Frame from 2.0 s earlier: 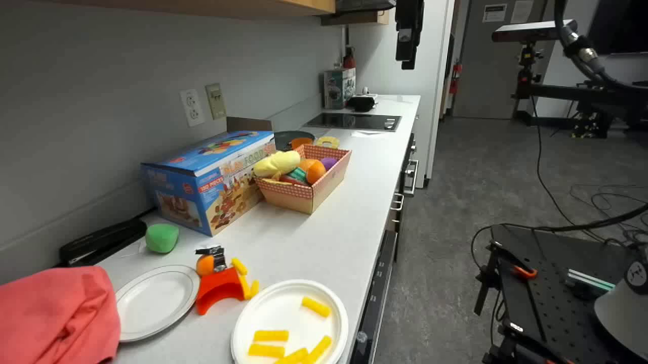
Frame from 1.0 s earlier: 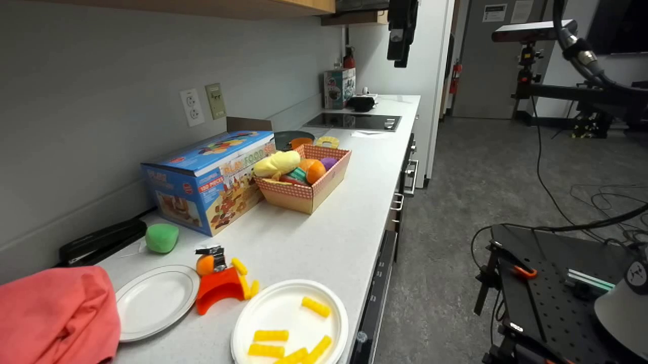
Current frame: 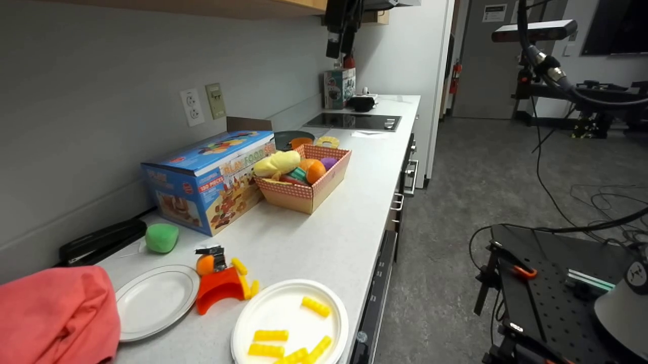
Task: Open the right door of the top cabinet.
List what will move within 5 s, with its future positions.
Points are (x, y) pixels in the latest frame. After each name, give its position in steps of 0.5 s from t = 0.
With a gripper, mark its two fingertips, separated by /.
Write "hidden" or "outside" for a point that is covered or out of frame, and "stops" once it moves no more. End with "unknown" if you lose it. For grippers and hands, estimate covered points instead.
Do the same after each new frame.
black robot gripper: (332, 58)/(345, 55) (343, 23)/(359, 19) outside outside outside outside outside outside outside outside outside

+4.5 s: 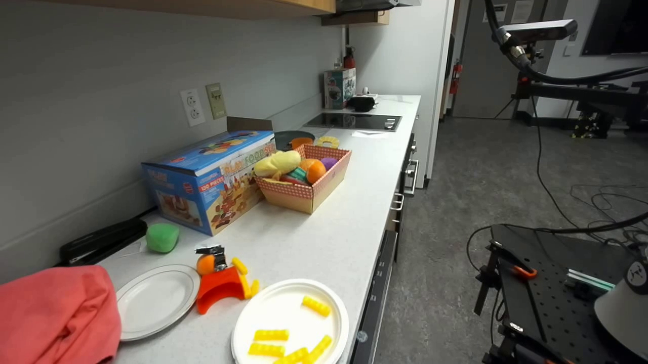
wooden cabinet door: (316, 4) (324, 4) (332, 4) (338, 4) (342, 4) stops

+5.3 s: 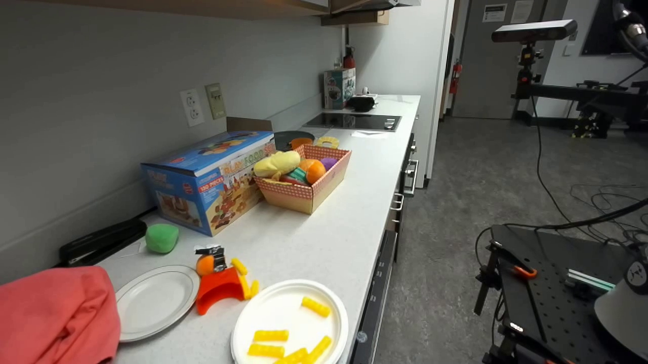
wooden cabinet door: (344, 4) (344, 4) (344, 4) (346, 4) (359, 4) (367, 4) (374, 4) (375, 4) (381, 4) (385, 4) (387, 4)

